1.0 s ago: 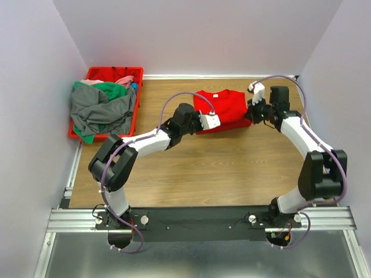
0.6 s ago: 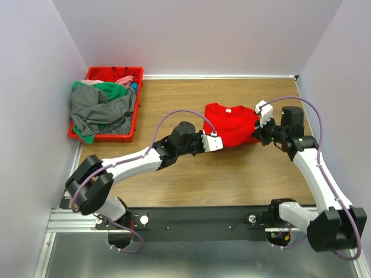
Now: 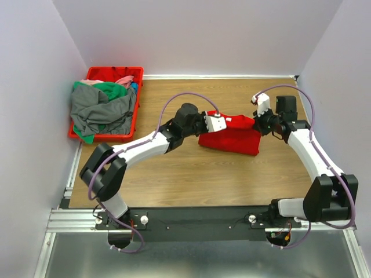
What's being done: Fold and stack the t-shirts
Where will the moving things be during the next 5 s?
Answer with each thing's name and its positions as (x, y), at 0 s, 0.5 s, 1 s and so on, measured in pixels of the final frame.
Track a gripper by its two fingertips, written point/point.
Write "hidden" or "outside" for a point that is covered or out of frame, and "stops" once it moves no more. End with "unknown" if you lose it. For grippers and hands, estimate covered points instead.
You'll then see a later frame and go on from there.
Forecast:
red t-shirt: (230, 133) (229, 124) (231, 118) (234, 114) (234, 114) (237, 113) (241, 112) (243, 112) (243, 112) (243, 112) (253, 109)
robot's left gripper: (210, 121)/(210, 121) (211, 100)/(211, 100) (214, 90)/(214, 90) (218, 84)/(218, 84) (220, 84)/(220, 84) (222, 84)/(222, 85) (201, 65)/(213, 78) (182, 70)/(199, 82) (154, 110)/(172, 121) (150, 118)/(168, 128) (149, 118)/(167, 128)
robot's right gripper: (255, 126)/(255, 126) (255, 116)/(255, 116) (258, 111)/(258, 111) (260, 109)/(260, 109) (262, 110)/(262, 110) (263, 111)/(263, 111) (266, 113)/(282, 114) (278, 110)/(295, 111) (259, 119)/(273, 123) (258, 122)/(267, 127) (272, 121)/(272, 121)

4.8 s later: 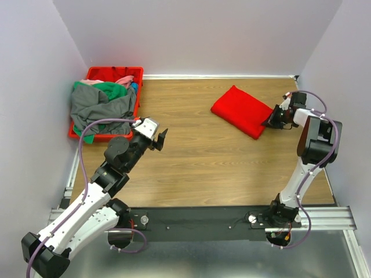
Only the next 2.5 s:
red t-shirt: (243, 112) (267, 106) (277, 103) stops
robot's right gripper: (263, 125)/(263, 125) (290, 110)/(290, 110) (296, 103)/(310, 103) (261, 95)/(275, 91) (250, 107)/(255, 105) (258, 117)/(262, 116)

